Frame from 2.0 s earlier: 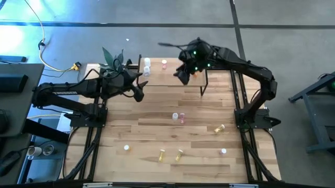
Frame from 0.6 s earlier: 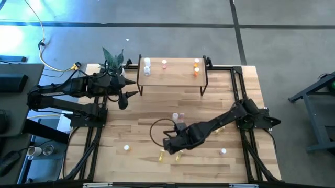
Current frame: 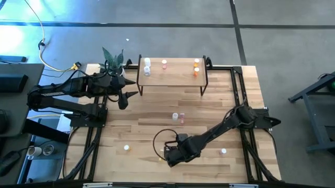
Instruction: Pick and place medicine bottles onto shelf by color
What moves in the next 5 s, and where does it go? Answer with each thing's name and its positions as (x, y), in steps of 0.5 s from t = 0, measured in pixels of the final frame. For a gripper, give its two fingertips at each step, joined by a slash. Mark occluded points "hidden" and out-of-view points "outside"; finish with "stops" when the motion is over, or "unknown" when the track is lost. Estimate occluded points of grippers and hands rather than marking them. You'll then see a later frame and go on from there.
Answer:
yellow medicine bottle with white cap: hidden hidden hidden hidden hidden (170, 139) (165, 127) (157, 108) (152, 95) (151, 92) (150, 88)
robot's left gripper: (136, 83)/(138, 92) (136, 84)/(138, 92) (136, 84)/(138, 92) (136, 84)/(138, 92) (136, 88)/(137, 97) (137, 93)/(137, 101) (138, 96)/(138, 104) (142, 90)/(141, 98) (149, 88)/(148, 97) (155, 86)/(153, 95) (156, 85)/(156, 90)
robot's right gripper: (175, 153)/(181, 153) (176, 157)/(182, 157) (174, 157)/(180, 158) (176, 159)/(180, 159) (174, 156)/(176, 156) (168, 145)/(170, 145) (163, 132)/(166, 131) (156, 114)/(159, 111) (152, 100)/(153, 97) (151, 94)/(152, 91) (151, 91)/(152, 88)

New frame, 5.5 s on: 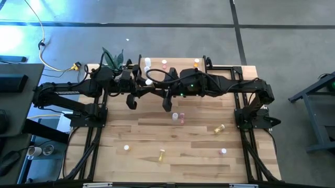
yellow medicine bottle with white cap: (150, 85) (150, 81) (152, 77) (157, 81) (165, 83) (166, 81) (166, 81) (166, 81) (166, 81) (167, 78) (171, 67)
robot's left gripper: (156, 85)/(156, 88) (156, 78)/(156, 82) (154, 76)/(155, 79) (160, 80)/(161, 83) (169, 82)/(170, 85) (169, 80)/(170, 82) (169, 80)/(170, 83) (169, 80)/(170, 83) (169, 79)/(170, 83) (164, 74)/(166, 81) (155, 66)/(159, 72)
robot's right gripper: (151, 90)/(152, 87) (154, 88)/(156, 82) (168, 74)/(170, 67) (167, 71)/(167, 64) (166, 78)/(166, 71) (166, 82)/(165, 75) (165, 83)/(165, 77) (165, 82)/(165, 79) (165, 82)/(165, 79) (166, 79)/(166, 75) (169, 69)/(170, 66)

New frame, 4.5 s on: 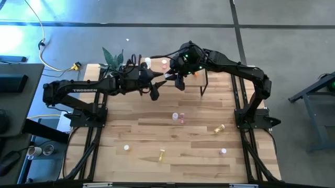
yellow medicine bottle with white cap: (167, 78) (171, 67) (184, 50) (184, 54) hidden hidden hidden hidden hidden hidden hidden
robot's left gripper: (164, 74)/(166, 81) (155, 66)/(159, 72) (140, 51)/(145, 57) (134, 45)/(140, 51) stops
robot's right gripper: (166, 79)/(166, 75) (169, 69)/(170, 66) (181, 49)/(184, 47) (181, 56)/(183, 54) (179, 60)/(181, 58) (178, 63)/(181, 61) (179, 65)/(181, 63) (178, 65)/(181, 62) (178, 66)/(182, 62) (179, 63)/(183, 60) (180, 62)/(184, 58)

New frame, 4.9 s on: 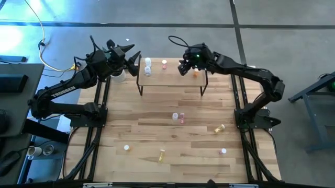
robot's left gripper: (135, 45)/(140, 51) (139, 48)/(143, 55) (145, 61)/(147, 69) (142, 85)/(142, 92) (137, 102)/(137, 108) (137, 102)/(137, 108) (137, 103)/(137, 110) (137, 103)/(137, 110) (138, 102)/(138, 109) (140, 100)/(140, 106) (140, 99)/(140, 106)
robot's right gripper: (179, 61)/(183, 58) (181, 76)/(184, 72) (181, 86)/(184, 82) (179, 95)/(181, 90) (181, 106)/(182, 100) (193, 121)/(196, 116) (214, 126)/(218, 121) (222, 135)/(228, 131) (225, 145)/(231, 142) stops

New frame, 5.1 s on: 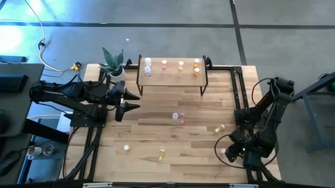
pink medicine bottle with white cap: (222, 151) (222, 151) (222, 151) (222, 151) (222, 150) (218, 150) (202, 146) (188, 135) (176, 123) (170, 115) (168, 110)
robot's left gripper: (140, 99)/(141, 106) (144, 103)/(145, 109) (145, 102)/(145, 109) (145, 103)/(145, 110) (145, 103)/(146, 110) (145, 103)/(145, 110) (145, 102)/(145, 110) (145, 106)/(144, 116) (148, 107)/(147, 117) (159, 110)/(158, 119) (167, 110)/(167, 119)
robot's right gripper: (226, 150)/(230, 147) (224, 156)/(228, 152) (221, 157)/(224, 153) (220, 150)/(224, 146) (219, 148)/(221, 145) (215, 151)/(217, 149) (199, 147)/(201, 145) (185, 136)/(186, 133) (173, 124)/(174, 121) (167, 118)/(167, 115) (165, 113)/(165, 110)

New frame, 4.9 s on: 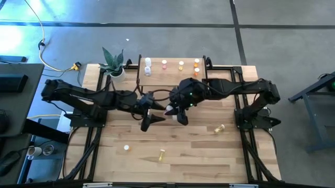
pink medicine bottle with white cap: (169, 110) (168, 110) (167, 109) (167, 101) (167, 89) (164, 75) (162, 65) stops
robot's left gripper: (166, 110)/(166, 120) (168, 109)/(168, 116) (168, 111)/(168, 114) (167, 103)/(168, 107) (167, 92)/(168, 95) (164, 75)/(166, 79) (161, 67)/(163, 70) stops
robot's right gripper: (165, 114)/(165, 110) (165, 114)/(164, 110) (165, 114)/(164, 110) (166, 108)/(166, 101) (171, 89)/(173, 82) (166, 61)/(169, 55) (166, 53)/(169, 48) (165, 60)/(166, 53) (163, 62)/(163, 56) (159, 66)/(160, 59) (160, 64)/(160, 61)

